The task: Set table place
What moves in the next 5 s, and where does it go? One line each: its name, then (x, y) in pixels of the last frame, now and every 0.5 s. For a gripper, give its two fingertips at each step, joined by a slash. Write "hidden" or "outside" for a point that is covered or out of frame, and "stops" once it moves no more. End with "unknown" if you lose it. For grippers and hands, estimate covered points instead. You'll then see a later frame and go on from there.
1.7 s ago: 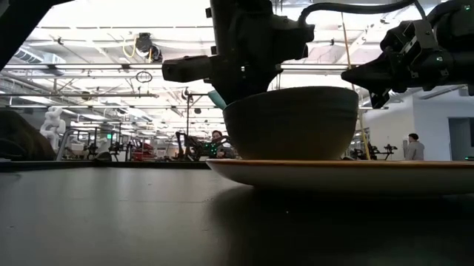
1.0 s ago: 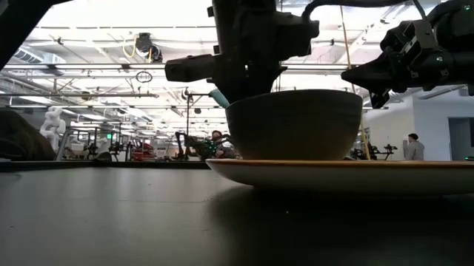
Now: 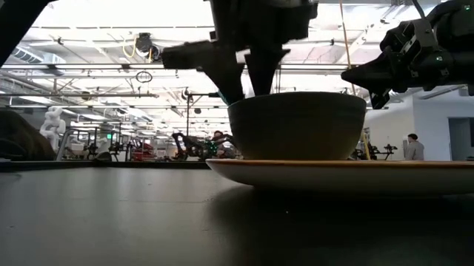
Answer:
left gripper: (240, 113)/(263, 109) (236, 80)/(250, 77) (232, 47)/(237, 46) outside outside outside outside outside outside outside outside
right gripper: (341, 75)/(342, 78) (341, 75)/(342, 78) (341, 76)/(342, 79) (341, 74)/(342, 77) (341, 71)/(342, 74) (341, 67)/(342, 70) (341, 66)/(341, 69) (342, 60)/(342, 63) (343, 51)/(344, 54) (339, 57)/(340, 60) (346, 46)/(347, 49)

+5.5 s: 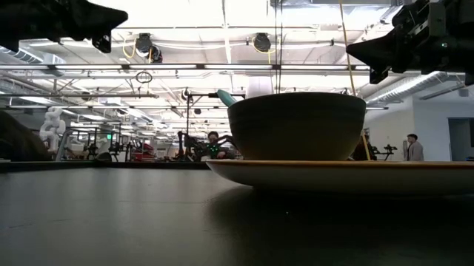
left gripper: (127, 15)/(126, 18) (126, 26)/(124, 30) (124, 39)/(123, 43) (123, 52)/(121, 55) (121, 52)/(121, 55) (122, 55)/(121, 58) (122, 52)/(122, 56) (124, 56)/(123, 59) stops
right gripper: (347, 48)/(347, 51) (347, 49)/(348, 52) (348, 50)/(349, 53) (348, 51)/(349, 54) (358, 37)/(358, 40) (371, 20)/(372, 23) (383, 14)/(384, 18) (373, 31)/(374, 35) stops

